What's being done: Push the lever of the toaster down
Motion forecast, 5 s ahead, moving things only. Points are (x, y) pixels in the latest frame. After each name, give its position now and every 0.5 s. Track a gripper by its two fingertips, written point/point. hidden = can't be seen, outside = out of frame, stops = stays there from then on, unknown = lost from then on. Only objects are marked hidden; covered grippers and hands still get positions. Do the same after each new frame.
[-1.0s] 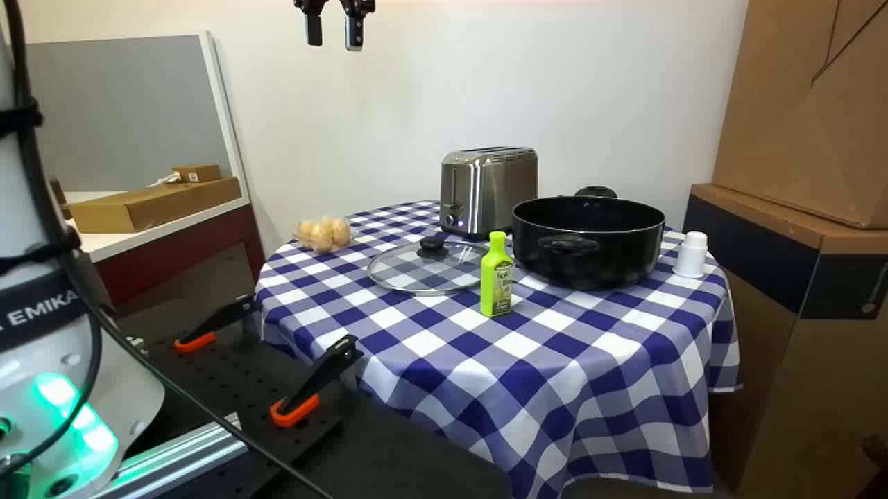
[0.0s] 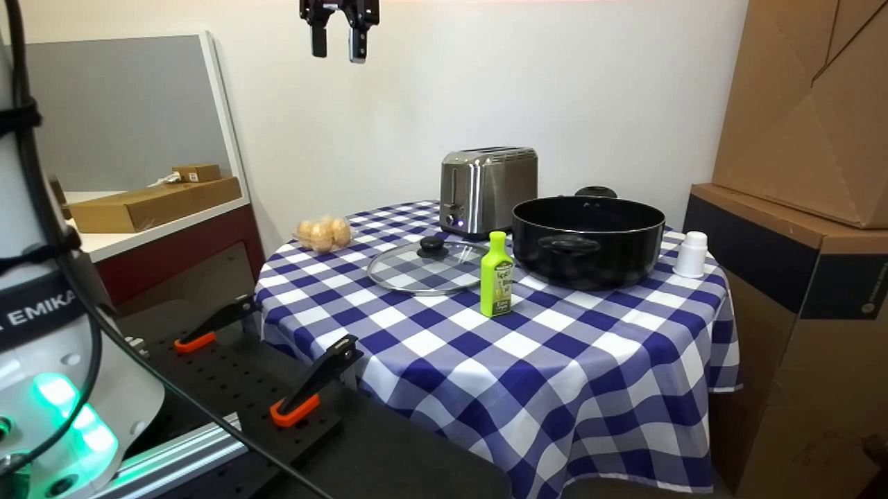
gripper: (360, 64)/(324, 59) (367, 72)/(335, 68) (390, 99)/(377, 98) (419, 145)/(419, 145) (423, 171)/(423, 172) (429, 171)/(429, 171) (437, 163)/(437, 163) (442, 162)/(442, 162) (450, 165)/(450, 165) (450, 174)/(449, 174) (449, 189)/(449, 189)

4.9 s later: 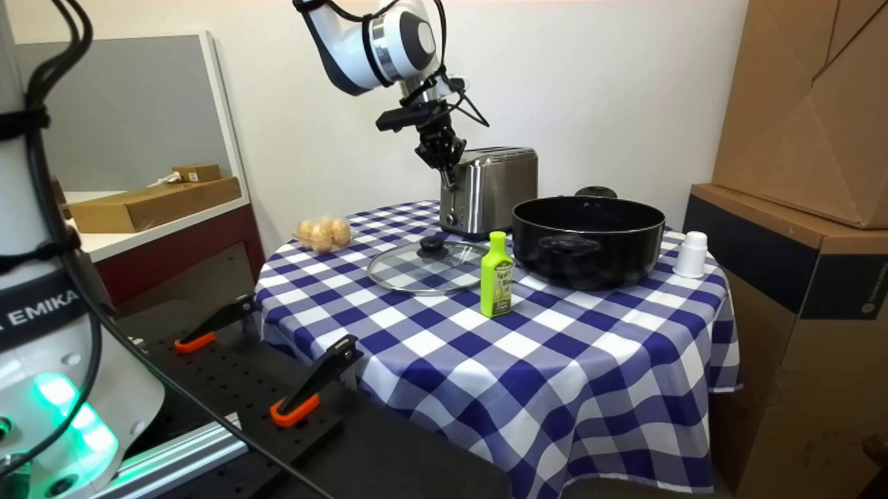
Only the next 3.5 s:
gripper: (451, 185)/(450, 185) (444, 204)/(444, 204) (444, 205)/(444, 205) (444, 205)/(444, 205) (444, 206)/(444, 206) (445, 206)/(441, 205) (419, 201)/(397, 191) (400, 157)/(364, 145)

